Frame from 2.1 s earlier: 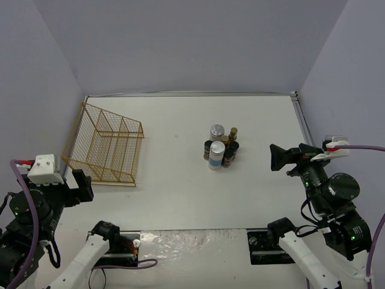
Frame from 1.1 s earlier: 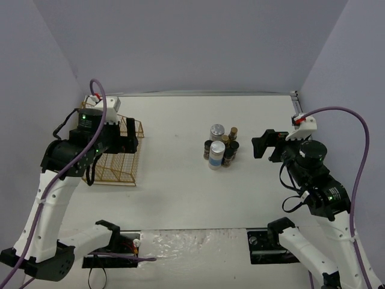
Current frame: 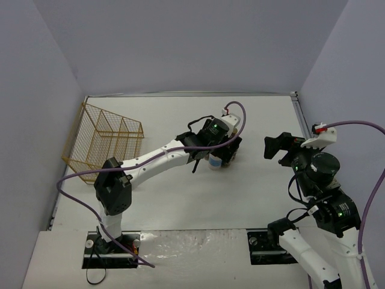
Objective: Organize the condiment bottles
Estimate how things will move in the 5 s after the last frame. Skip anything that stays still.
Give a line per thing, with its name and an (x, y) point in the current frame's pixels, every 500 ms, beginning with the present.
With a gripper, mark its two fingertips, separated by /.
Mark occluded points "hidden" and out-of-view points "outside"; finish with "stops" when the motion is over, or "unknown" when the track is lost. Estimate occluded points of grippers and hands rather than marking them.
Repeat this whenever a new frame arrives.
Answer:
white bottle with blue label: (216, 155) (216, 155) (216, 155) (214, 155) (192, 145) (120, 107) (90, 105) (83, 114) (87, 117) (92, 126) (93, 128)
left gripper: (208, 122)/(239, 139) (206, 122)/(237, 138) (208, 135)/(232, 148) (209, 140)/(224, 148) (186, 130)/(202, 136) (107, 95)/(127, 94) (76, 96)/(97, 92) (71, 105)/(91, 100) (75, 110)/(94, 105) (80, 118)/(98, 113) (79, 119)/(99, 115)
right gripper: (268, 158)/(282, 163) (271, 161)/(284, 166) (271, 161)/(284, 166) (271, 162)/(285, 168) (270, 162)/(283, 168) (263, 159)/(277, 163) (259, 159)/(273, 163) (255, 161)/(269, 163) (251, 166)/(265, 167) stops

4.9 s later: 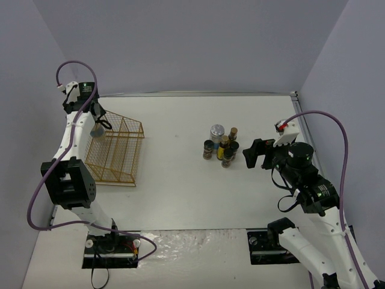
white bottle with blue label: (216, 138) (216, 138) (216, 138) (216, 138) (216, 138) (216, 138) (216, 138) (216, 138) (206, 115) (182, 142) (165, 162)
left gripper: (81, 120)/(99, 115) (70, 115)/(103, 111) (63, 112)/(106, 108) (65, 87)/(98, 81) (112, 123)/(138, 123) (107, 134)/(134, 134) (108, 135)/(135, 135) (109, 135)/(136, 135) (108, 135)/(135, 135) (97, 137)/(125, 136) (91, 140)/(118, 138)
right gripper: (250, 167)/(264, 168) (250, 168)/(264, 169) (250, 169)/(264, 169) (249, 157)/(263, 158) (214, 131)/(233, 128) (208, 135)/(229, 129) (209, 135)/(229, 130) (211, 135)/(224, 131) (201, 112)/(215, 108) (175, 139)/(188, 133) (157, 160)/(170, 152)

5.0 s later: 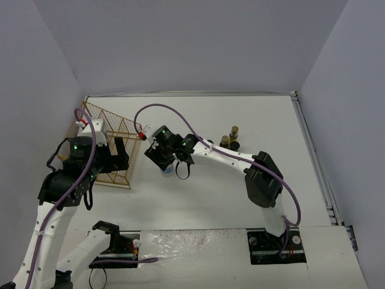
white bottle with blue label: (165, 163) (164, 163) (164, 163) (164, 163) (164, 163) (164, 163) (156, 149) (120, 114) (67, 124) (68, 139) (71, 145)
left gripper: (91, 140)/(119, 138) (92, 141)/(120, 139) (105, 130)/(131, 128) (149, 123)/(173, 124) (155, 130)/(181, 131) (154, 152)/(173, 152) (147, 140)/(165, 139) (108, 112)/(124, 102) (53, 122)/(72, 111) (57, 135)/(74, 126) (61, 141)/(77, 132)
right gripper: (157, 160)/(170, 152) (165, 172)/(180, 159) (198, 161)/(215, 156) (245, 166)/(260, 168) (257, 172)/(272, 175) (255, 171)/(269, 173) (257, 173)/(272, 175) (259, 180)/(274, 181) (255, 188)/(270, 186) (255, 190)/(269, 187) (256, 191)/(271, 188)

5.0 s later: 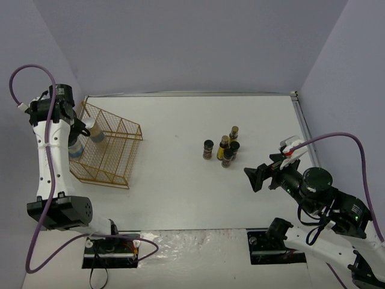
white bottle with blue label: (71, 145) (76, 149) (83, 153) (86, 155) (89, 160) stops
left gripper: (61, 141)/(77, 131) (66, 144)/(81, 135) (72, 149)/(87, 140) (74, 151)/(89, 141) (74, 159)/(92, 135) (73, 161)/(94, 131) (87, 127)/(111, 114) (145, 113)/(168, 115) (202, 114)/(221, 122) (211, 118)/(229, 125) (215, 127)/(229, 133)
right gripper: (256, 191)/(271, 188) (256, 191)/(271, 188) (256, 191)/(271, 188) (256, 191)/(271, 188) (256, 191)/(271, 188) (259, 192)/(273, 190) (253, 186)/(267, 183) (248, 178)/(263, 177) (248, 172)/(263, 175) (253, 173)/(268, 176) (256, 174)/(271, 178)

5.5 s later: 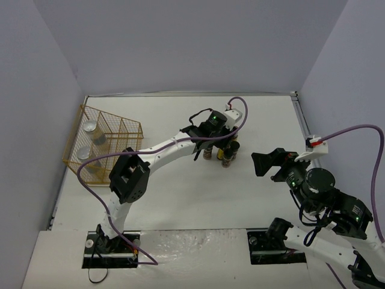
yellow bottle with gold cap: (223, 148) (222, 145) (218, 128) (194, 110) hidden (109, 133) (111, 135) (113, 140) stops
left gripper: (219, 136)/(230, 141) (219, 135)/(228, 139) (217, 117)/(226, 121) (186, 100)/(196, 102) (105, 112)/(116, 112) (101, 123)/(112, 122) (103, 127)/(114, 125) (105, 132)/(115, 130) (106, 133)/(116, 131) (104, 133)/(117, 131) (85, 128)/(124, 128)
right gripper: (259, 175)/(274, 180) (261, 177)/(276, 182) (262, 177)/(277, 182) (261, 176)/(276, 181) (241, 174)/(256, 175) (237, 175)/(251, 175) (238, 178)/(253, 178) (238, 178)/(252, 178) (236, 179)/(250, 179) (236, 179)/(249, 179) (231, 177)/(246, 176)

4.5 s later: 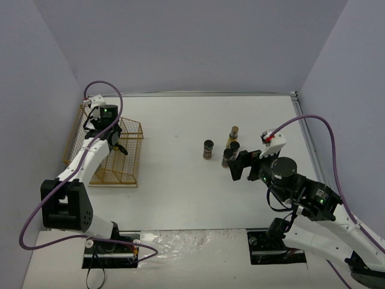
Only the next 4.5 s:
yellow bottle with gold cap: (232, 138) (232, 138) (232, 138) (232, 138) (232, 138) (232, 138) (229, 134) (206, 113) (180, 147) (170, 161)
left gripper: (105, 134)/(117, 131) (85, 129)/(124, 128) (82, 127)/(124, 127) (91, 131)/(126, 131) (100, 135)/(127, 134) (103, 134)/(130, 133) (103, 134)/(130, 133) (102, 133)/(129, 133) (99, 137)/(126, 136) (102, 142)/(128, 141)
right gripper: (236, 179)/(250, 179) (232, 178)/(246, 177) (220, 163)/(236, 163) (223, 148)/(240, 147) (226, 135)/(244, 134) (229, 134)/(240, 133) (226, 130)/(236, 128) (203, 109)/(213, 106) (175, 144)/(185, 139) (164, 158)/(174, 152)

